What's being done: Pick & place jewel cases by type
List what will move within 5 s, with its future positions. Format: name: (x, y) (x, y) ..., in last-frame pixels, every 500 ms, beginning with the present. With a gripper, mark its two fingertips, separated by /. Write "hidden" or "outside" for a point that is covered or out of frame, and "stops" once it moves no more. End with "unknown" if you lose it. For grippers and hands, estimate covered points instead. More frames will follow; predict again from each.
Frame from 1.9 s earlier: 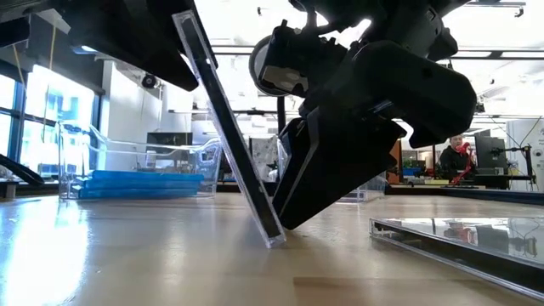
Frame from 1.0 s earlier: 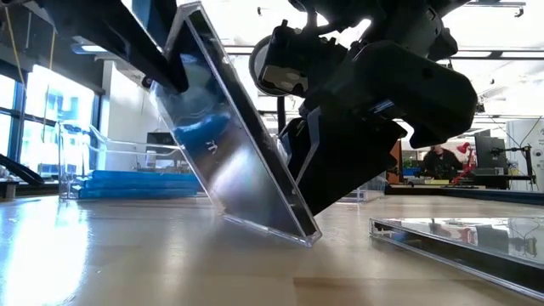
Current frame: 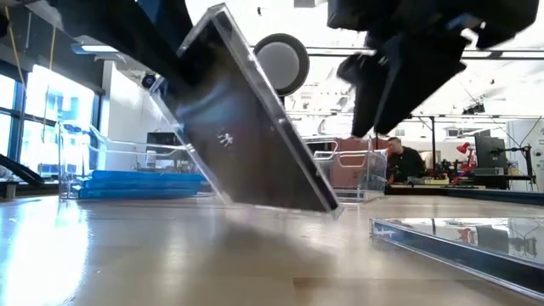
clear jewel case with black tray: (240, 122) (294, 97) (335, 91) (347, 109) (354, 124) (344, 157) (334, 180) (331, 190) stops
robot's left gripper: (200, 36)/(192, 39) (275, 42)/(273, 45) (329, 50)/(328, 53) (343, 74)/(343, 75) (344, 84)/(344, 85) (341, 116)/(342, 122) (334, 108)/(338, 120) (349, 57)/(353, 71) (251, 32)/(244, 43) (167, 39)/(152, 39) (291, 62)/(285, 54)
robot's right gripper: (375, 136)/(353, 139) (384, 33)/(374, 40) outside/(393, 11) (405, 6)/(396, 16) (406, 6)/(397, 17) (406, 6)/(397, 16) (406, 6)/(398, 17) (415, 20)/(401, 32) (423, 58)/(403, 70) (525, 66)/(470, 84) outside

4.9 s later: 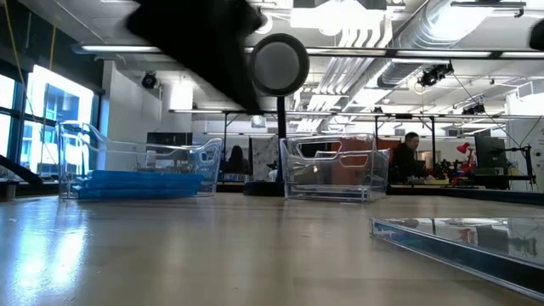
clear jewel case with black tray: (491, 244) (491, 244) (489, 244) (486, 243) (479, 241) (469, 240) (458, 240) (448, 240) (452, 240) (462, 229) (478, 167)
robot's left gripper: (238, 81)/(225, 79) (320, 104)/(320, 92) (343, 178)/(359, 177) (385, 161)/(415, 149) (372, 175)/(398, 181) (408, 131)/(411, 154) (410, 141)/(392, 178) (408, 88)/(385, 134) (366, 150)/(330, 200) (410, 134)/(377, 186) (446, 38)/(415, 84)

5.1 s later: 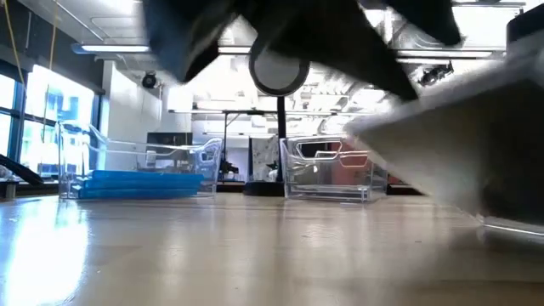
clear jewel case with black tray: (484, 144) (502, 119) (502, 106) (489, 101) (477, 96) (448, 81) (384, 83) (346, 107) (342, 129) (337, 151) (337, 157)
robot's left gripper: (456, 9)/(425, 55) outside outside/(482, 28) (488, 13)/(474, 28) (491, 7)/(485, 13) (443, 11)/(440, 16) (375, 44)/(374, 48) (343, 82)/(343, 85) (336, 118)/(336, 120) (336, 130)/(336, 132) (334, 126)/(336, 135)
robot's right gripper: outside outside outside outside outside/(531, 143) outside outside outside outside outside outside

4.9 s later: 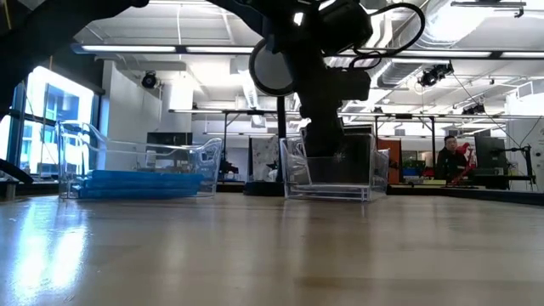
clear jewel case with black tray: (337, 156) (337, 159) (333, 179) stops
robot's left gripper: (334, 128)/(336, 135) (340, 108)/(341, 117) (321, 71)/(318, 73) outside outside outside (108, 29)/(90, 12) (115, 46)/(98, 32) (119, 51)/(102, 41) stops
robot's right gripper: outside outside outside outside outside outside outside/(489, 18) (510, 10)/(478, 25) (492, 18)/(467, 31) (470, 42)/(450, 51) (458, 32)/(443, 47)

